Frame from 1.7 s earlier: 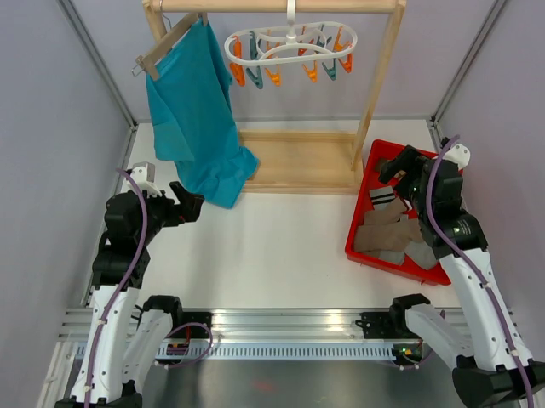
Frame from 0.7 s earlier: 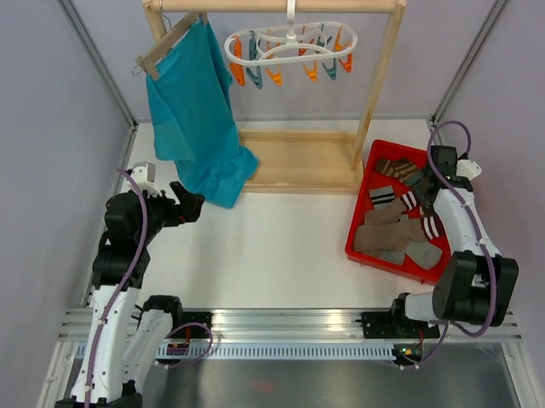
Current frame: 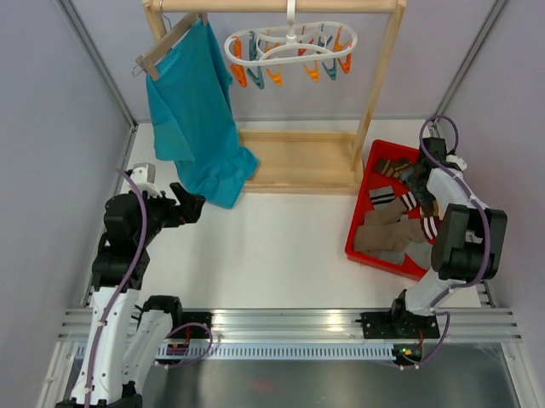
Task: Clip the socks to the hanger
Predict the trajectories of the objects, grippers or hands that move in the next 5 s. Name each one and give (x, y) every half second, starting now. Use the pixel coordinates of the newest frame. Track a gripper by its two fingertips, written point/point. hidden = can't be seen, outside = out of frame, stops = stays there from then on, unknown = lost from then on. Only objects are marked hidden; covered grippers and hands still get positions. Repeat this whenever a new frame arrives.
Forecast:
brown sock with maroon striped cuff: (390, 211) (390, 211) (390, 211) (390, 211) (390, 210) (392, 194) (390, 168) (366, 165) (337, 164) (315, 169) (311, 171)
brown sock with maroon striped cuff: (395, 235) (395, 235) (395, 235) (395, 235) (395, 235) (398, 229) (404, 218) stops
robot's left gripper: (176, 200)/(203, 197) (176, 200)/(203, 197) (176, 200)/(203, 197) (177, 200)/(203, 197) (177, 200)/(203, 197) (188, 199)/(212, 197) (241, 181)/(259, 189) (290, 151)/(303, 162) (317, 149)/(325, 158) (318, 145)/(323, 150) (314, 147)/(317, 149)
robot's right gripper: (407, 185)/(421, 202) (405, 189)/(415, 202) (404, 189)/(416, 204) (402, 193)/(415, 207) (408, 205)/(408, 206) (414, 174)/(414, 174) (408, 137)/(408, 137) (386, 131)/(386, 131) (336, 141)/(336, 141) (320, 141)/(320, 141) (316, 140)/(316, 140)

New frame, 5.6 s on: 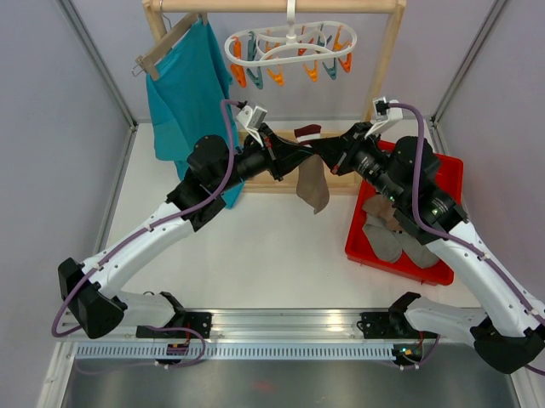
brown sock with maroon striped cuff: (312, 169) (290, 169) (275, 165) (283, 157) (283, 153) (283, 153) (283, 152) (284, 150) (287, 149) (291, 137) (294, 117)
robot's left gripper: (313, 148)/(313, 148) (296, 149)/(296, 149) (280, 144)/(280, 144) (290, 138)/(290, 138) (288, 132)/(288, 132) (289, 133)/(289, 133) (288, 132)/(288, 132) (288, 131)/(288, 131) (293, 129)/(293, 129) (300, 125)/(300, 125) (297, 101)/(297, 101)
robot's right gripper: (314, 141)/(314, 141) (316, 137)/(335, 136) (318, 90)/(341, 91) (309, 84)/(328, 80) (304, 79)/(325, 74) (302, 71)/(325, 65) (300, 71)/(322, 65) (304, 65)/(319, 61) (304, 65)/(312, 63) (308, 63)/(315, 61) (310, 62)/(317, 61)

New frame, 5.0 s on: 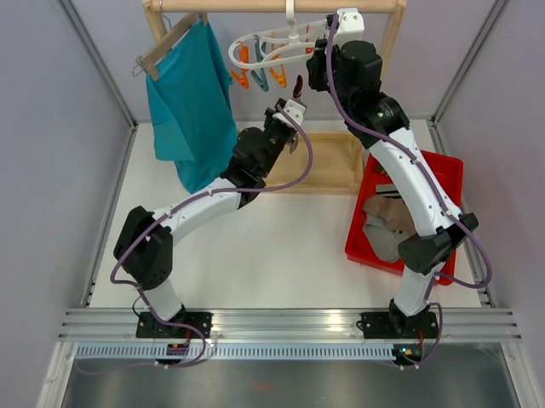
brown sock with maroon striped cuff: (294, 117) (297, 116) (301, 116) (302, 117) (301, 117) (298, 117) (298, 118) (302, 115) (311, 106) (307, 112) (306, 115)
robot's left gripper: (297, 102)/(297, 102) (300, 101)/(300, 101) (303, 99)/(303, 99) (304, 101)/(304, 101) (303, 102)/(303, 102) (300, 97)/(300, 97) (301, 98)/(301, 98) (300, 99)/(300, 99) (286, 98)/(305, 109) (259, 100)/(284, 110) (271, 121)/(294, 131)
robot's right gripper: (310, 62)/(317, 61) (309, 62)/(316, 61) (309, 62)/(316, 61) (309, 62)/(316, 61) (308, 62)/(314, 62) (307, 63)/(314, 62) (306, 63)/(313, 63) (297, 65)/(318, 63) (316, 76)/(344, 77) (388, 137)/(410, 147) (401, 180)/(416, 193)

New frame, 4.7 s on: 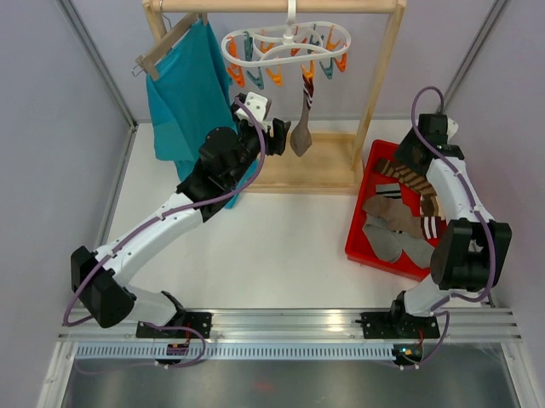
brown sock with maroon striped cuff: (302, 120) (309, 110) stops
brown sock with maroon striped cuff: (402, 218) (402, 218) (402, 218) (402, 218) (401, 218) (403, 213) (405, 198) (393, 162) (348, 165) (333, 163) (328, 165)
robot's left gripper: (266, 112)/(289, 121) (276, 128)/(298, 138) (281, 127)/(303, 137) (284, 127)/(306, 136) (284, 126)/(306, 136) (285, 126)/(306, 136) (305, 130)/(323, 145) (328, 122)/(340, 145) (341, 135)/(352, 152) (331, 131)/(341, 142) (336, 137)/(338, 139)
robot's right gripper: (398, 158)/(415, 169) (416, 187)/(430, 203) (425, 210)/(437, 227) (431, 213)/(440, 230) (428, 217)/(436, 230) (436, 216)/(436, 216) (447, 174)/(447, 174) (409, 128)/(409, 128) (354, 124)/(354, 124) (343, 125)/(343, 125) (340, 126)/(340, 126)

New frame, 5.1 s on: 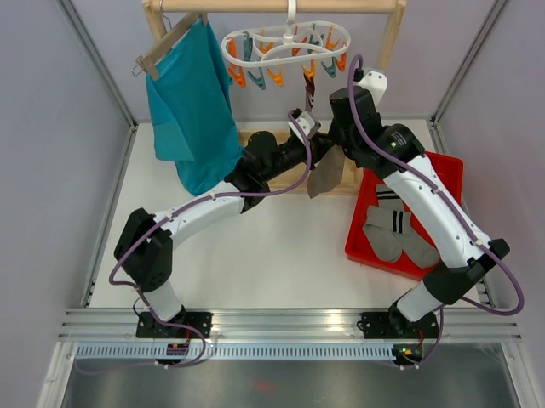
brown sock with maroon striped cuff: (328, 166) (322, 166) (307, 162) (291, 155) (288, 150) (291, 147) (294, 146) (293, 148) (294, 148) (299, 151) (303, 153)
robot's left gripper: (337, 138)/(337, 139) (331, 142)/(331, 142) (311, 144)/(311, 144) (289, 133)/(289, 133) (289, 135)/(289, 135) (290, 132)/(290, 132) (293, 129)/(293, 129) (294, 128)/(294, 128) (294, 128)/(295, 130) (269, 117)/(282, 132) (275, 119)/(282, 131)
robot's right gripper: (340, 126)/(340, 126) (333, 122)/(346, 125) (327, 112)/(349, 116) (327, 111)/(346, 112) (314, 110)/(325, 109) (308, 117)/(317, 116) (304, 120)/(312, 118) (302, 119)/(307, 118) stops

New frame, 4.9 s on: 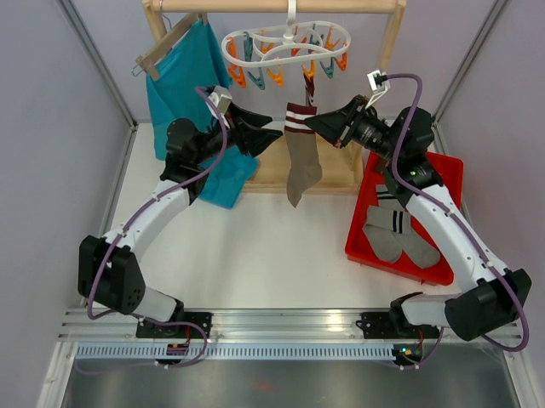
brown sock with maroon striped cuff: (302, 154) (304, 153) (303, 152) (300, 152) (297, 151) (287, 150) (268, 147) (255, 156) stops
robot's left gripper: (272, 118)/(282, 131) (281, 119)/(283, 134) (284, 118)/(284, 131) (284, 119)/(283, 130) (284, 122)/(283, 127) (284, 125)/(284, 125) (274, 122)/(274, 122) (257, 131)/(257, 131) stops
robot's right gripper: (306, 120)/(306, 120) (306, 121)/(306, 121) (304, 123)/(304, 123) (299, 123)/(299, 123) (295, 123)/(295, 123) (292, 124)/(292, 124) (299, 94)/(319, 91) (269, 95)/(290, 91) (273, 89)/(295, 84) (269, 85)/(292, 80) (264, 85)/(288, 79)

